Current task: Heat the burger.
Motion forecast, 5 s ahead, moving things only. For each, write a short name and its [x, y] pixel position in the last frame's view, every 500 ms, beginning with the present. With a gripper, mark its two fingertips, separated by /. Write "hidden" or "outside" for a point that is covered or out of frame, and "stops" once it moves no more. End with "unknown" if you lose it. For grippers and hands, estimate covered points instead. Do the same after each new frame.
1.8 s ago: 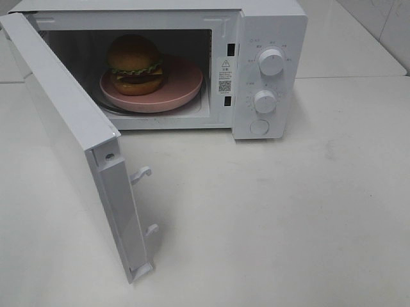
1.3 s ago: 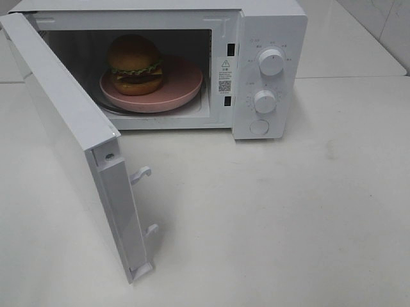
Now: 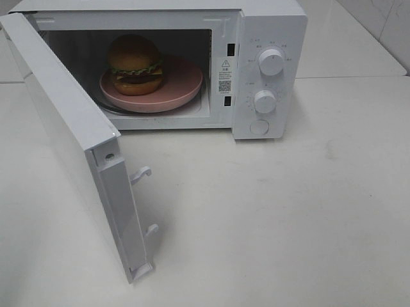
white microwave door: [72, 133] [72, 133] [72, 133] [72, 133] [72, 133] [73, 133] [95, 120] [122, 105] [131, 93] [132, 86] [133, 79]
left gripper: outside outside outside outside [0, 97]/[2, 103] [28, 94]/[30, 101] [66, 88]/[69, 95] [105, 81]/[108, 88] [139, 71]/[143, 76] [162, 59]/[166, 63] [185, 47]/[190, 50]

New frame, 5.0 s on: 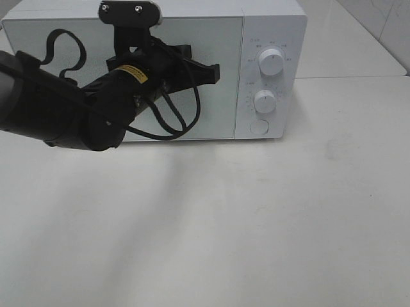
left gripper: [185, 47]/[190, 50] [195, 80]/[203, 84] [206, 113]/[216, 118] [126, 160]/[135, 158] [65, 190]/[73, 182] outside outside outside outside outside outside

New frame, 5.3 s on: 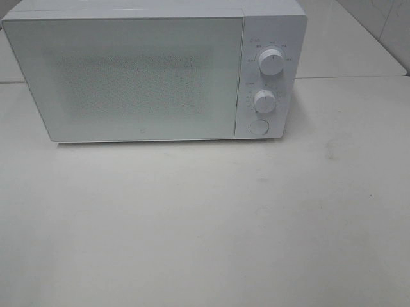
right gripper: outside outside outside outside outside outside [355, 88]/[404, 88] [319, 101]/[371, 100] [284, 111]/[335, 111] [260, 108]/[309, 107] [241, 104]/[289, 103]

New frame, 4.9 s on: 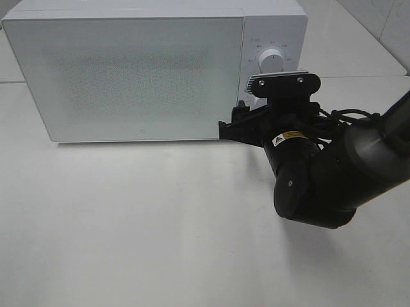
right gripper: [240, 105]/[289, 104] [243, 98]/[289, 97] [242, 98]/[289, 97] [249, 98]/[280, 99] [253, 97]/[276, 101] [254, 96]/[276, 103] [256, 93]/[274, 106] [260, 91]/[270, 109] [265, 90]/[265, 111] [267, 90]/[262, 111] [268, 90]/[259, 112]

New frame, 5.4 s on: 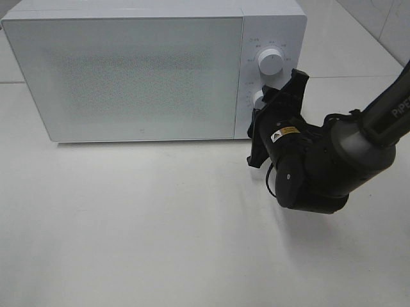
right gripper: [269, 90]/[258, 112] [269, 90]/[258, 112] [255, 86]/[245, 118] [244, 88]/[247, 127] [236, 108]/[251, 124] [238, 146]/[257, 122] [263, 175]/[283, 147] [325, 224]/[357, 189] outside outside outside

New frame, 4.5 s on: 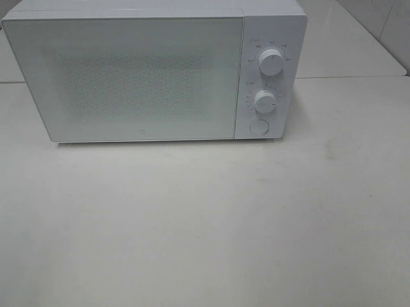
right gripper: outside outside outside outside outside outside outside [362, 47]/[409, 47] [334, 82]/[388, 79] [304, 96]/[356, 92] [280, 121]/[331, 115]

